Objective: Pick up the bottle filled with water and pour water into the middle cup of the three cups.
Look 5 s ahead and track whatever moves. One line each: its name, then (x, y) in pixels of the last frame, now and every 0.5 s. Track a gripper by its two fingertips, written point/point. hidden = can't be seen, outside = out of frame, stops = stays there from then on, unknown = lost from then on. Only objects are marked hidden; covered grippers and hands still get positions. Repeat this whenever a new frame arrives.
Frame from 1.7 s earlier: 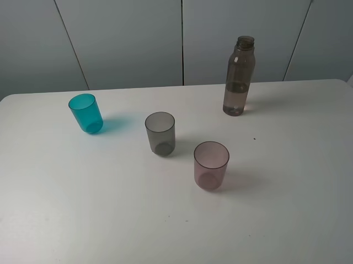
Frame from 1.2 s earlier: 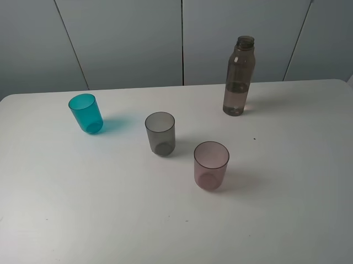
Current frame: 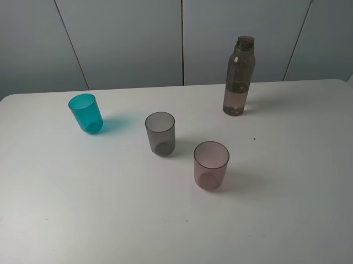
black robot gripper: outside outside (296, 41)/(297, 37) (252, 73)/(259, 68) (231, 92)/(245, 85) (222, 92)/(244, 84) (228, 97)/(250, 90) (227, 95)/(250, 88) (220, 91)/(243, 85) (216, 87)/(240, 81) (216, 82)/(240, 77)

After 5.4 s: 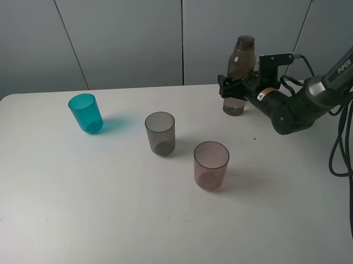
brown translucent bottle: (239, 77) (239, 77) (238, 77) (234, 74) (216, 66) (198, 65) (196, 71) (195, 74) stops
black robot gripper: (218, 80)/(242, 76) (215, 81)/(240, 76) (217, 81)/(238, 76) (216, 78)/(233, 73) (200, 74)/(216, 63) (186, 77)/(198, 58) (187, 83)/(195, 60) (191, 88)/(192, 62) (195, 88)/(189, 63) (197, 86)/(187, 63) (198, 86)/(187, 63)

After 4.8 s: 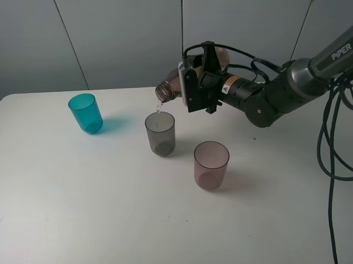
brown translucent bottle: (195, 74) (195, 73) (195, 73) (195, 72) (194, 71) (193, 69) (190, 68) (189, 72) (197, 73) (215, 66) (224, 67)
black robot gripper: (198, 86)/(187, 63) (199, 85)/(186, 63) (200, 84)/(185, 63) (201, 83)/(184, 63) (201, 81)/(183, 63) (201, 79)/(181, 62) (199, 77)/(178, 62) (195, 82)/(178, 64) (195, 84)/(192, 65) (202, 73)/(213, 63) (205, 72)/(224, 66)

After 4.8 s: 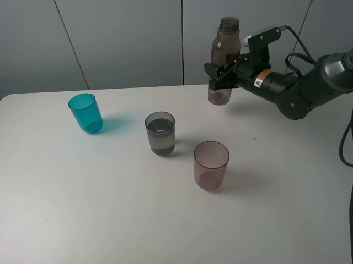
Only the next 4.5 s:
brown translucent bottle: (224, 62) (223, 72) (221, 81) stops
black robot gripper: (205, 68)/(224, 62) (204, 76)/(223, 71) (203, 85)/(222, 80) (222, 70)/(235, 65) (242, 55)/(249, 51) (258, 42)/(260, 40) outside outside outside outside

